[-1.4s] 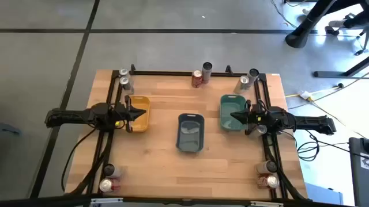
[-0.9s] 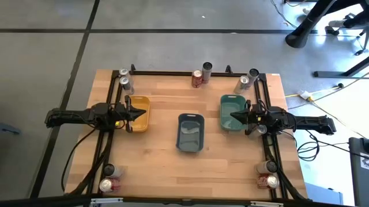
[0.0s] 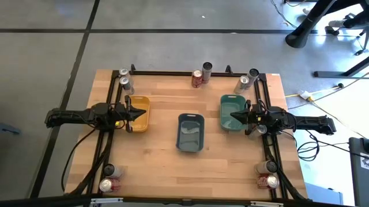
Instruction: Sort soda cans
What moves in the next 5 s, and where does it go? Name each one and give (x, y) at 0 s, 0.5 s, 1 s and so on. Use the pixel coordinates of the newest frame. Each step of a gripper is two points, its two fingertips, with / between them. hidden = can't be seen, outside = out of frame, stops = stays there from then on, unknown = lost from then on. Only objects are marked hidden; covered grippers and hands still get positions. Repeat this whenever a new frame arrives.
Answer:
robot's left gripper: (146, 111)/(146, 111) (146, 111)/(146, 111) (144, 107)/(144, 107) (132, 86)/(132, 86) (122, 70)/(122, 70) (111, 52)/(111, 52) (101, 38)/(101, 38) (119, 37)/(119, 37) (127, 58)/(128, 59) (121, 65)/(130, 69) (123, 62)/(132, 66)
robot's right gripper: (230, 115)/(230, 114) (230, 115)/(230, 114) (231, 111)/(231, 111) (237, 98)/(237, 98) stops

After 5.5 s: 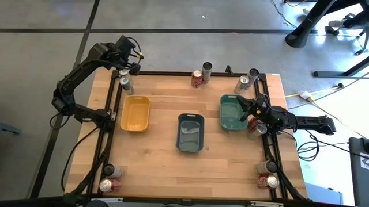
slim silver and blue can: (127, 86) (127, 86) (127, 86) (127, 86) (127, 86) (128, 86) (131, 82) (152, 82) (176, 85) (190, 91) (194, 97)
robot's left gripper: (118, 62)/(132, 69) (118, 73)/(132, 78) (119, 76)/(133, 80) (118, 77)/(132, 81) (120, 80)/(133, 84) (123, 81)/(131, 84) (126, 77)/(134, 80) (143, 67)/(150, 72) (169, 75)/(173, 83) (184, 82)/(187, 90) (190, 87)/(192, 96)
robot's right gripper: (237, 98)/(237, 97) (237, 98)/(237, 98) (237, 98)/(237, 98) (237, 98)/(237, 98) (237, 98)/(237, 98) (237, 98)/(237, 98) (238, 97)/(238, 97) (237, 98)/(237, 98) (234, 102)/(234, 101) (227, 101)/(227, 101) (216, 103)/(216, 103)

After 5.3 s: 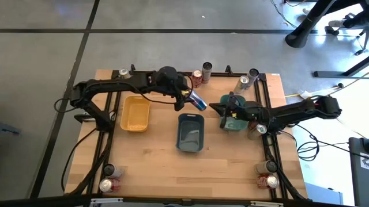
slim silver and blue can: (197, 100) (196, 101) (193, 108) (189, 114) (186, 118) (184, 120) stops
robot's left gripper: (192, 90)/(193, 99) (196, 91)/(196, 100) (198, 94)/(198, 103) (190, 107)/(191, 116) (188, 108)/(190, 117) (186, 110)/(187, 119) (185, 110)/(187, 120) (185, 107)/(187, 119) (181, 97)/(185, 109) (170, 77)/(177, 88) (150, 63)/(163, 72)

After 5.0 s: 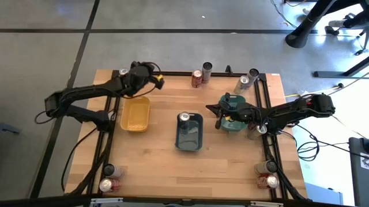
robot's left gripper: (150, 63)/(163, 72) (147, 72)/(158, 81) (127, 56)/(141, 62) (121, 60)/(133, 66) (122, 66)/(133, 72) (121, 67)/(131, 75) (121, 68)/(131, 76) (121, 68)/(131, 75) (121, 71)/(130, 79) (122, 74)/(131, 83) (123, 78)/(132, 86)

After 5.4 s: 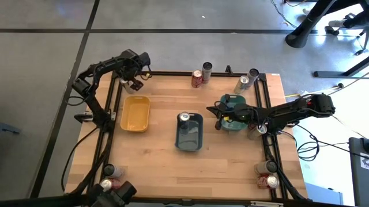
slim silver and blue can: (127, 85) (127, 85) (131, 81) (149, 74) (173, 77) (193, 85) (197, 91) (196, 95) (192, 112) (190, 126) (187, 130)
robot's left gripper: (123, 79)/(131, 88) (122, 81)/(128, 87) (126, 75)/(131, 82) (140, 67)/(145, 75) (164, 71)/(168, 80) (183, 78)/(185, 87) (192, 81)/(192, 91) (198, 81)/(198, 92) (194, 103)/(194, 114) (191, 119)/(191, 128) (189, 121)/(189, 130)
robot's right gripper: (206, 108)/(206, 108) (206, 108)/(206, 108) (209, 101)/(209, 101) (214, 97)/(214, 97) (215, 97)/(215, 97) (214, 92)/(214, 92) (207, 96)/(207, 95) (206, 96)/(206, 96) (222, 98)/(222, 98) (222, 102)/(222, 101) (221, 103)/(221, 103)

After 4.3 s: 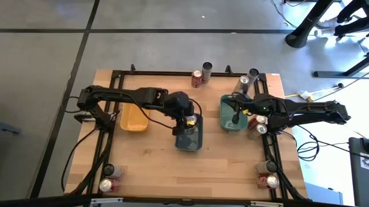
slim silver and blue can: (191, 125) (188, 129) (183, 127) (180, 128) (180, 131) stops
robot's left gripper: (192, 114)/(192, 124) (190, 120)/(189, 130) (182, 116)/(183, 125) (182, 118)/(183, 126) (182, 121)/(183, 130) (181, 120)/(182, 131) (180, 115)/(181, 127) (178, 104)/(179, 116) stops
robot's right gripper: (222, 100)/(222, 100) (221, 103)/(221, 103) (221, 102)/(221, 102) (221, 102)/(221, 102) (221, 102)/(221, 102) (221, 102)/(221, 102) (221, 101)/(221, 101) (236, 107)/(240, 99) (242, 112)/(252, 102) (234, 91)/(245, 83) (239, 86)/(246, 76)

